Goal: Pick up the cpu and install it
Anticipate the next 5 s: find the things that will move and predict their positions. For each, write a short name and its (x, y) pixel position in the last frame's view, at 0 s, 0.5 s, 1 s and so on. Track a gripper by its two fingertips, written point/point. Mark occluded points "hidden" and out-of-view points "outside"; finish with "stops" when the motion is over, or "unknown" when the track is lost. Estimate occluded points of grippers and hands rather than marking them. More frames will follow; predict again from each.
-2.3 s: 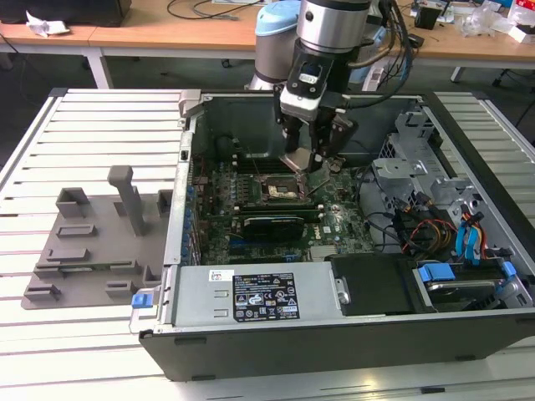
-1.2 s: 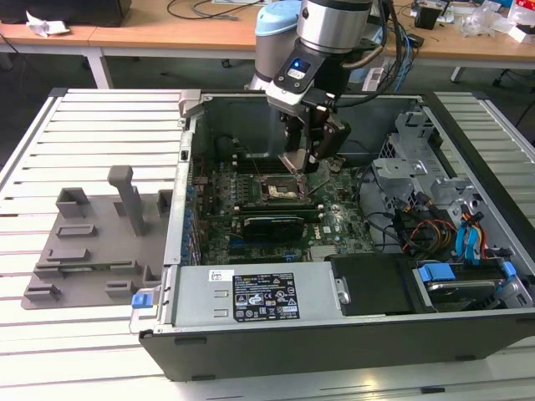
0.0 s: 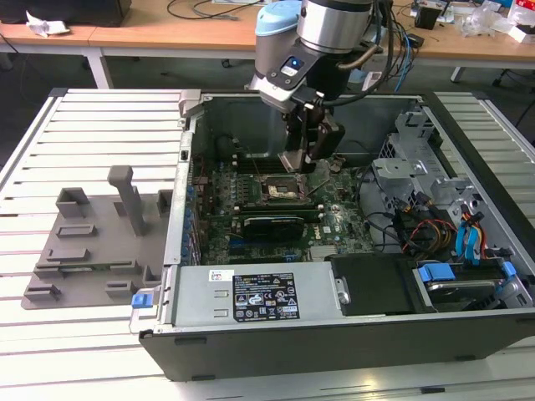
gripper: (304, 174)/(292, 156) (303, 174)/(293, 156) (301, 174)/(293, 156) (299, 174)/(293, 155) (298, 174)/(293, 155) (296, 173)/(294, 155) (295, 173)/(294, 155) (293, 173)/(294, 155) stops

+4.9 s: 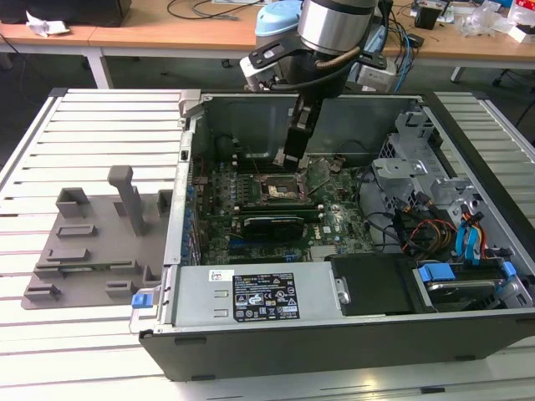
gripper: (290, 171)/(295, 155) (289, 171)/(295, 155) (288, 171)/(295, 155) (286, 170)/(296, 155) (286, 166)/(295, 150) (288, 168)/(293, 151) (291, 169)/(296, 151) (296, 169)/(301, 151) (298, 170)/(299, 151) (301, 171)/(298, 152) (304, 172)/(296, 153)

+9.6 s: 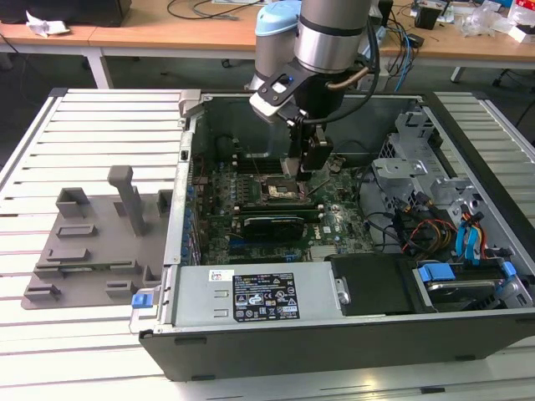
silver square CPU: (297, 169) (297, 171) (296, 172) (296, 174) (296, 176) (296, 178) (296, 179) (296, 181) (296, 182) stops
gripper: (301, 180)/(295, 162) (301, 182)/(295, 163) (301, 184)/(294, 165) (301, 185)/(294, 167) (300, 187)/(294, 168) (300, 188)/(294, 170) (300, 190)/(293, 171) (299, 191)/(293, 173) (299, 193)/(293, 175) (298, 193)/(292, 175) (293, 192)/(288, 174)

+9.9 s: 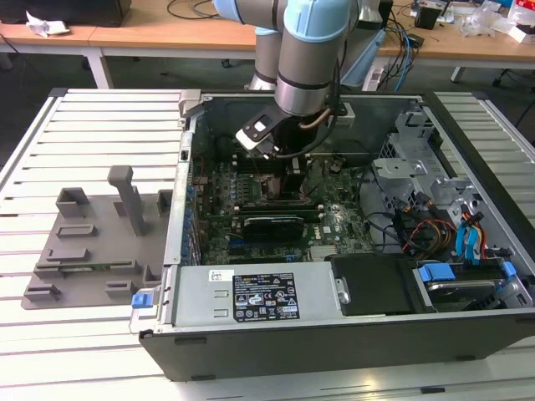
gripper: (284, 198)/(281, 181) (284, 199)/(281, 182) (284, 199)/(280, 182) (284, 199)/(280, 179) (284, 186)/(282, 174) (283, 181)/(282, 178) (283, 175)/(283, 175) (283, 174)/(283, 173) (284, 170)/(284, 170) (284, 166)/(284, 165) (285, 159)/(285, 159)

